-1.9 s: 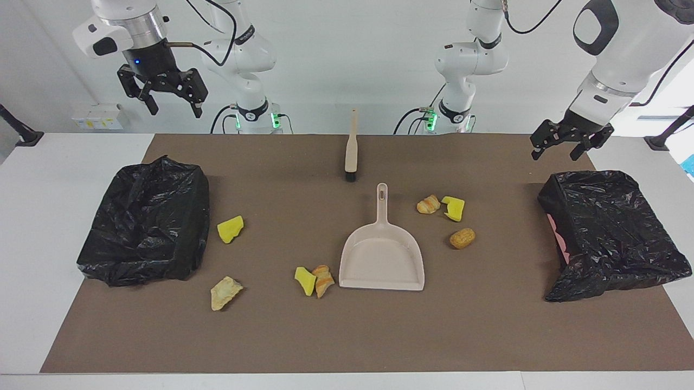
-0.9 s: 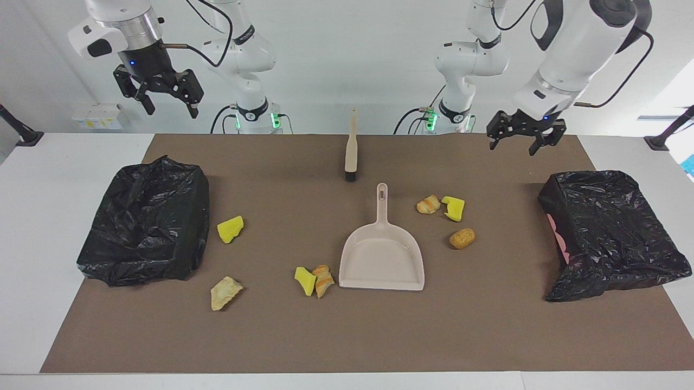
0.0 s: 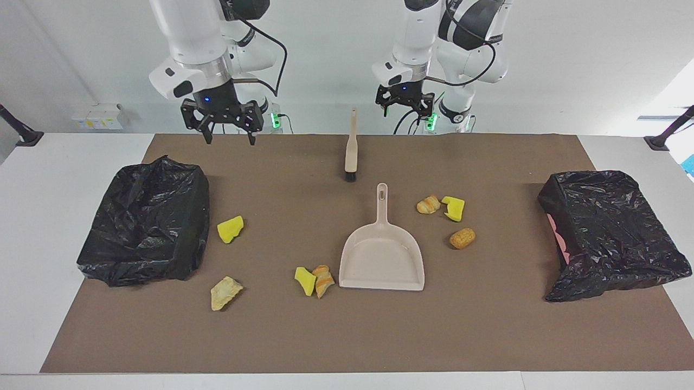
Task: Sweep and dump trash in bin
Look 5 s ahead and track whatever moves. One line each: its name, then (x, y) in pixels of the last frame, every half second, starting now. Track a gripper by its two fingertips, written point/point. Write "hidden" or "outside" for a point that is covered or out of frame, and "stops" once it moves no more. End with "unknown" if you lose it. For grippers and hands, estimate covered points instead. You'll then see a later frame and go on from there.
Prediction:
beige dustpan: (382, 251) (382, 251) (382, 251) (382, 251) (382, 251) (382, 251) (382, 251) (386, 248) (370, 243) (363, 234) (363, 227)
beige hand brush: (351, 149) (351, 149) (351, 149) (351, 149) (351, 150) (352, 152) (367, 152) hidden (400, 174) (422, 182) (457, 199)
robot's left gripper: (387, 116)/(417, 123) (360, 127)/(385, 135) (346, 124)/(370, 130) (345, 128)/(368, 134) (347, 132)/(365, 136) (354, 137)/(360, 138) (366, 141)/(373, 142) (379, 145)/(386, 146) (395, 155)/(402, 155) (413, 159)/(420, 159) (448, 176)/(456, 176)
robot's right gripper: (212, 142)/(252, 143) (282, 166)/(319, 168) (351, 185)/(384, 188) (371, 192)/(402, 193) (366, 203)/(394, 203) (369, 205)/(389, 205) (372, 203)/(385, 203) (374, 200)/(384, 200) (338, 193)/(348, 189) (314, 199)/(321, 192) (310, 209)/(314, 200)

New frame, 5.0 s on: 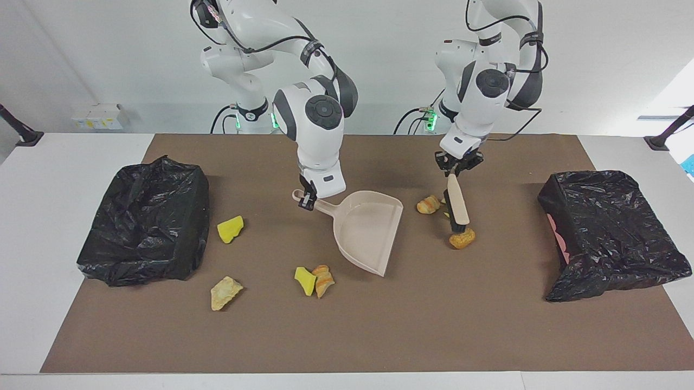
beige dustpan: (362, 227) (374, 219) (374, 217) (374, 217) (374, 217) (374, 217) (374, 217) (373, 220) (372, 221) (367, 224) (348, 227)
beige hand brush: (455, 198) (484, 205) (467, 207) (438, 206) (400, 202) (383, 197) (424, 203) (427, 225) (391, 213) (406, 214) (419, 209)
tan bread chunk: (428, 204) (428, 204) (427, 204) (408, 203) (382, 199) (370, 200) (383, 199) (384, 201) (381, 201) (378, 205) (363, 207)
notched yellow sponge piece: (453, 208) (453, 208) (450, 208) (422, 202) (381, 218) (366, 219) (367, 220) (367, 222) (364, 214) (359, 217) (340, 219)
golden bread roll: (462, 237) (462, 237) (454, 238) (425, 236) (409, 242) (407, 243) (407, 243) (407, 245) (371, 228) (362, 230) (341, 234)
robot's left gripper: (446, 175)/(454, 175) (475, 183)/(482, 183) (458, 185)/(466, 184) (429, 183)/(437, 183) (393, 182)/(400, 183) (374, 175)/(381, 176) (418, 180)/(425, 180) (422, 202)/(430, 202) (385, 188)/(393, 189) (404, 194)/(411, 195) (414, 186)/(421, 187)
robot's right gripper: (309, 209)/(313, 200) (323, 211)/(325, 202) (325, 213)/(326, 204) (326, 215)/(326, 206) (325, 215)/(326, 206) (325, 215)/(326, 206) (325, 215)/(326, 206) (324, 215)/(325, 207) (324, 215)/(325, 206) (323, 215)/(324, 207) (294, 218)/(297, 210)

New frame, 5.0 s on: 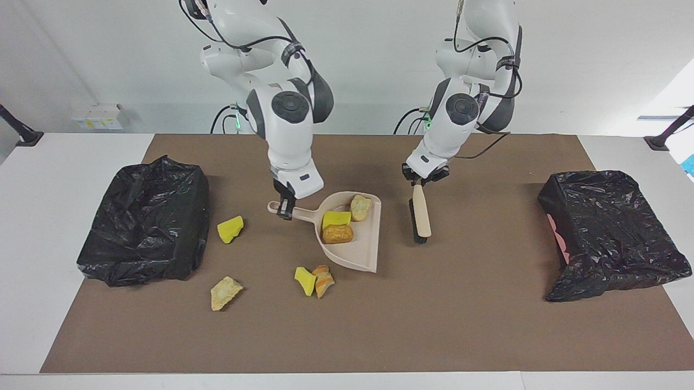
beige dustpan: (345, 227) (272, 213) (180, 191) (123, 186) (114, 188) (112, 184) (106, 181) (128, 180) (184, 207) (248, 228) (313, 262)
beige hand brush: (420, 208) (388, 184) (373, 172) stops
tan bread chunk: (360, 207) (292, 191) (203, 169) (154, 167) (156, 177) (184, 186) (184, 186) (184, 186) hidden (184, 186) (184, 186)
notched yellow sponge piece: (336, 219) (266, 205) (175, 182) (119, 176) (122, 181) (144, 191) (143, 198) hidden (141, 200) stops
golden bread roll: (337, 234) (264, 221) (172, 198) (117, 192) (130, 197) (170, 203) (167, 205) (167, 205) hidden (167, 205) (167, 205)
robot's left gripper: (413, 185)/(421, 185) (381, 162)/(389, 162) (363, 149)/(370, 149) (364, 153)/(376, 152) (379, 169)/(406, 166) (433, 187)/(463, 189) (490, 187)/(523, 189) (524, 166)/(559, 167) (528, 152)/(564, 153) (526, 143)/(562, 146) (525, 143)/(561, 146)
robot's right gripper: (288, 218)/(290, 209) (207, 207)/(212, 197) (109, 183)/(114, 174) (45, 168)/(52, 159) (44, 162)/(51, 153) (46, 150)/(53, 141) (32, 137)/(39, 128) (62, 135)/(69, 126) (124, 162)/(133, 155) (202, 177)/(214, 172) (285, 209)/(297, 206)

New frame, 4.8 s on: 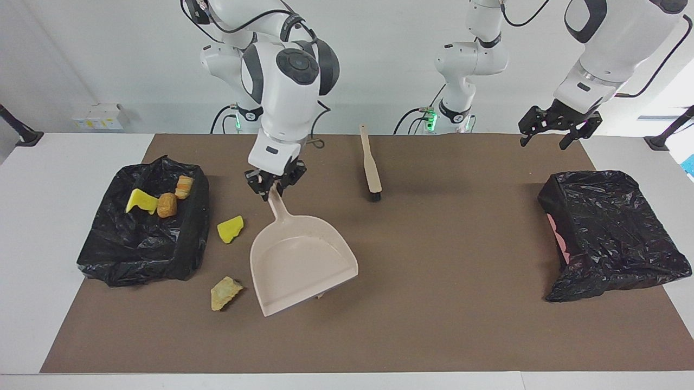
beige dustpan: (299, 256) (340, 275) (374, 278) (386, 274) stops
robot's left gripper: (525, 143)/(561, 146) (524, 143)/(561, 146) (524, 143)/(560, 146) (521, 143)/(558, 146) (514, 145)/(549, 149) (489, 160)/(524, 165) (456, 189)/(488, 196) (415, 205)/(447, 211) (381, 210)/(411, 215) (367, 214)/(395, 217) (372, 219)/(393, 221)
robot's right gripper: (264, 198)/(276, 195) (328, 217)/(340, 216) (365, 221)/(376, 221) (376, 221)/(386, 221) (370, 219)/(393, 219) (358, 183)/(389, 182) (350, 144)/(378, 142) (350, 132)/(375, 128) (353, 132)/(376, 129) (357, 133)/(371, 131) (360, 136)/(367, 136)

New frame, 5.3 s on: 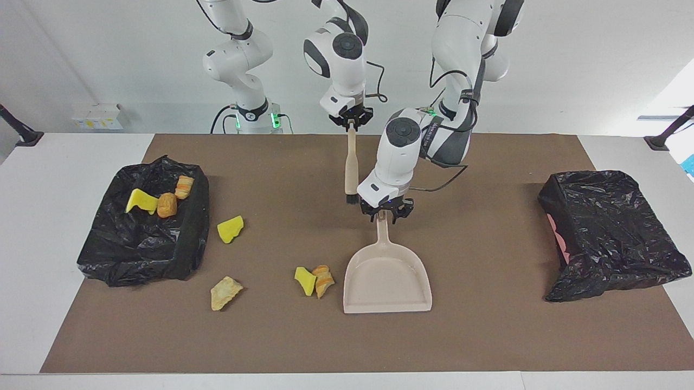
beige dustpan: (386, 274) (386, 274) (386, 274) (383, 276) (392, 276) (379, 260) (371, 248) (368, 244) stops
beige hand brush: (351, 168) (297, 179) (243, 219) (221, 263) (206, 277) (231, 268) (272, 258) (286, 254) (319, 235) (334, 219) (342, 212)
pale bread wedge: (226, 292) (226, 292) (226, 292) (226, 292) (225, 291) (244, 279) (285, 266) (299, 262) (335, 244) (351, 228) (359, 226)
slim yellow sponge piece: (305, 281) (305, 281) (305, 281) (305, 281) (305, 281) (305, 281) (305, 281) (310, 278) (341, 264) (358, 260) (365, 259)
orange striped croissant piece: (323, 281) (323, 281) (323, 281) (323, 281) (323, 281) (323, 281) (323, 281) (327, 280) (348, 278) stops
robot's left gripper: (373, 220)/(393, 222) (377, 223)/(390, 224) (376, 225)/(390, 226) (379, 227)/(389, 227) (400, 224)/(411, 227) (411, 218)/(419, 225) (413, 218)/(419, 226) (409, 217)/(414, 225) stops
robot's right gripper: (349, 130)/(356, 130) (307, 139)/(315, 141) (254, 174)/(263, 176) (222, 212)/(232, 213) (209, 225)/(218, 226) (227, 217)/(236, 217) (261, 209)/(270, 208) (273, 210)/(281, 208) (304, 193)/(312, 191) (320, 175)/(328, 173) (327, 166)/(335, 165)

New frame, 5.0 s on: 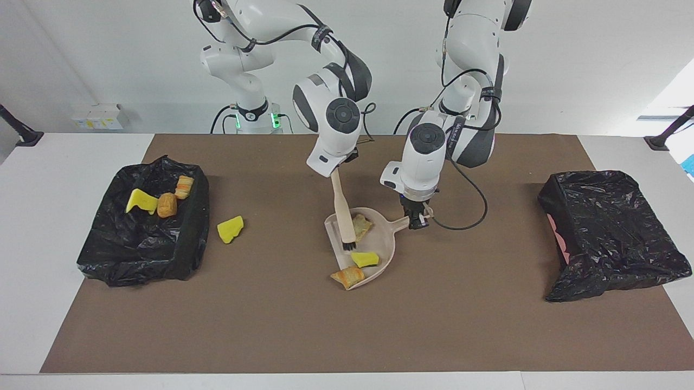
beige dustpan: (365, 243) (362, 242) (362, 242) (362, 242) (367, 241) (360, 230) (349, 224) stops
beige hand brush: (343, 211) (319, 235) (335, 231) (345, 221) (291, 223) (236, 233) (220, 215) (227, 210) (256, 211) (298, 209) (325, 206)
pale bread wedge: (359, 226) (356, 225) (358, 224) (359, 222) (359, 225) (352, 213) (342, 208) (338, 206) (338, 205) (343, 206) (347, 208)
slim yellow sponge piece: (365, 259) (359, 258) (367, 251) (374, 243) (380, 245) (373, 231) (362, 224) stops
orange striped croissant piece: (348, 277) (344, 274) (349, 265) (357, 251) (361, 251) (353, 238) (344, 233) (341, 230) (341, 229) (344, 231) (348, 235)
chunky yellow sponge piece: (230, 229) (230, 229) (230, 229) (230, 229) (230, 229) (230, 229) (230, 229) (244, 227) (274, 223) (314, 221) (336, 222)
robot's left gripper: (408, 219)/(412, 227) (406, 224)/(409, 232) (407, 226)/(410, 235) (407, 226)/(410, 235) (413, 227)/(416, 236) (404, 214)/(407, 223) (393, 207)/(395, 215) stops
robot's right gripper: (328, 166)/(336, 165) (301, 191)/(310, 190) (307, 202)/(315, 200) (321, 176)/(329, 174) (277, 173)/(287, 172) (244, 182)/(253, 184) (228, 167)/(237, 169) (226, 165)/(235, 167) (250, 167)/(258, 167) (292, 171)/(300, 171) (316, 164)/(324, 163)

